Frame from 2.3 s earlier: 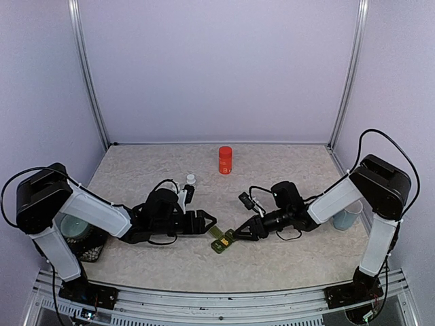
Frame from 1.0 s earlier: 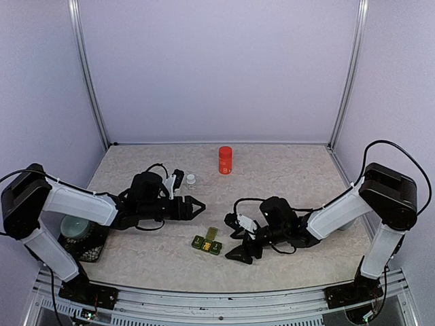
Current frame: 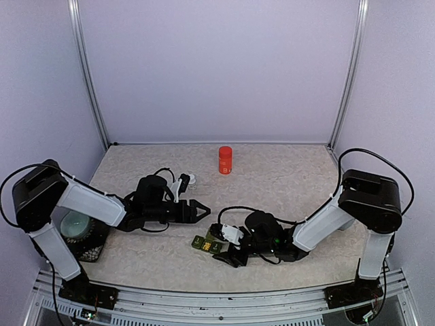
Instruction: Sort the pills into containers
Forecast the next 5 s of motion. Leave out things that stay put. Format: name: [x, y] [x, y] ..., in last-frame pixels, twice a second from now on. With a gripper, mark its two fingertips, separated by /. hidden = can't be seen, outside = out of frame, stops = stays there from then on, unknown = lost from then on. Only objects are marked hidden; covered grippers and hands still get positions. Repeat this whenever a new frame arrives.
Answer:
robot's left gripper: [196, 211]/[209, 211] [200, 212]/[213, 212] [208, 213]/[220, 213] [213, 221]/[220, 221] [209, 224]/[213, 223] [211, 226]/[213, 226] [211, 227]/[212, 226] [207, 231]/[208, 231] [205, 237]/[207, 237] [206, 236]/[209, 237] [209, 220]/[212, 221]

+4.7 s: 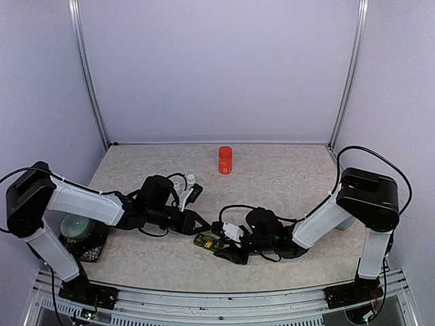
robot's left gripper: [207, 227]/[209, 228] [213, 228]/[216, 228] [212, 241]/[215, 242] [209, 246]/[212, 247] [206, 252]/[208, 252] [213, 247]/[214, 247] [211, 236]/[212, 236] [213, 232]/[214, 232] [213, 244]/[214, 244] [208, 249]/[208, 248] [203, 230]/[207, 227]

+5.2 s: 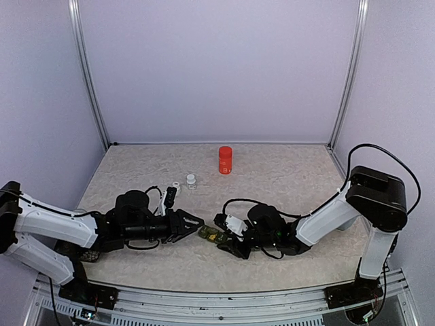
green pill organizer: [213, 235] [214, 229] [215, 222] [215, 218] [214, 213] [213, 212] [212, 213] [211, 214] [210, 213] [212, 213] [217, 215]
robot's left gripper: [197, 227]/[203, 222] [194, 235]/[206, 227] [199, 228]/[213, 215] [208, 222]/[218, 210] [212, 220]/[217, 214] [213, 218]/[216, 215] [211, 214]/[219, 205] [213, 212]/[217, 208] [211, 212]/[214, 208] [213, 208]/[215, 205] [222, 213]/[222, 209]
robot's right gripper: [219, 246]/[223, 236] [219, 233]/[225, 224] [218, 233]/[224, 223] [217, 232]/[224, 222] [217, 228]/[224, 219] [216, 227]/[224, 218] [213, 226]/[220, 216] [213, 227]/[220, 217] [213, 230]/[224, 214] [222, 238]/[231, 218] [224, 230]/[231, 208]

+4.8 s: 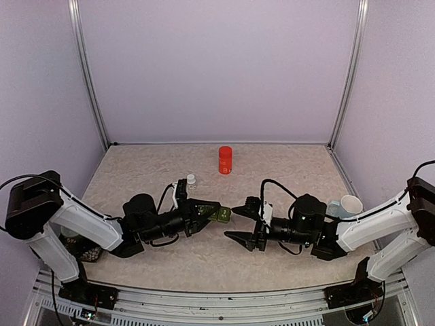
green pill organizer: [215, 213] [220, 217] [221, 216] [222, 215] [222, 215] [223, 214] [224, 214] [223, 221] [222, 228] stops
robot's left gripper: [218, 210]/[219, 206] [224, 214]/[224, 209] [226, 213]/[225, 208] [226, 212]/[226, 208] [227, 213]/[226, 208] [228, 213]/[228, 209] [227, 212]/[228, 207] [225, 221]/[227, 217] [225, 225]/[227, 221] stops
robot's right gripper: [226, 233]/[233, 211] [224, 228]/[230, 208] [226, 228]/[231, 209] [228, 227]/[232, 210] [228, 226]/[232, 211] [231, 225]/[233, 212] [231, 222]/[233, 210] [233, 215]/[237, 195] [231, 227]/[239, 194] [233, 239]/[241, 205] [233, 238]/[242, 205]

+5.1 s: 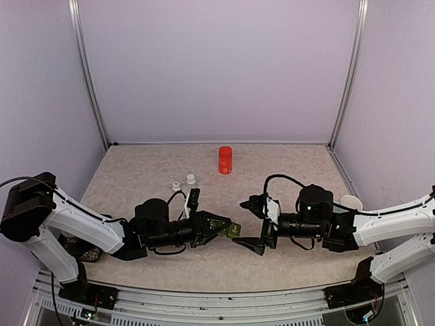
robot's right gripper: [233, 240]/[241, 207] [231, 242]/[237, 217] [228, 239]/[232, 220] [229, 236]/[232, 221] [233, 236]/[236, 222] [236, 235]/[242, 212] [239, 228]/[246, 206] [242, 214]/[254, 194] [241, 218]/[252, 198] [242, 206]/[258, 183] [259, 198]/[276, 179]

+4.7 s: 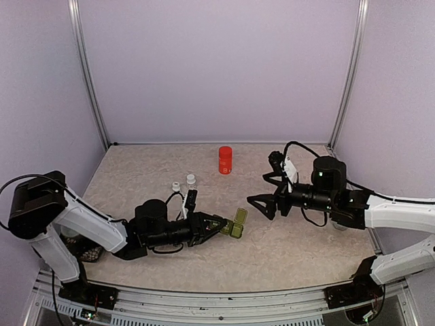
green pill organizer: [230, 226] [226, 226] [216, 223] [213, 227] [212, 229] stops
red pill bottle: [225, 160] [225, 160] [225, 160] [225, 160] [226, 161] [228, 161] [231, 165] [242, 191] [253, 217] [261, 234] [261, 234]
robot's left gripper: [223, 225]/[225, 222] [221, 226]/[224, 222] [210, 225]/[215, 218] [203, 234]/[215, 220] [185, 232]/[199, 214] [150, 207]/[165, 189] [136, 199]/[152, 182] [152, 197]/[171, 185] [175, 192]/[197, 185] [221, 182]/[249, 188] [252, 217]/[273, 236]
robot's right gripper: [249, 199]/[264, 178] [261, 201]/[278, 182] [262, 201]/[280, 183] [260, 200]/[280, 183] [232, 168]/[251, 156] [214, 155]/[230, 147] [219, 159]/[228, 155] [235, 192]/[241, 183] [246, 231]/[255, 214] [267, 212]/[284, 195] [297, 208]/[320, 204]

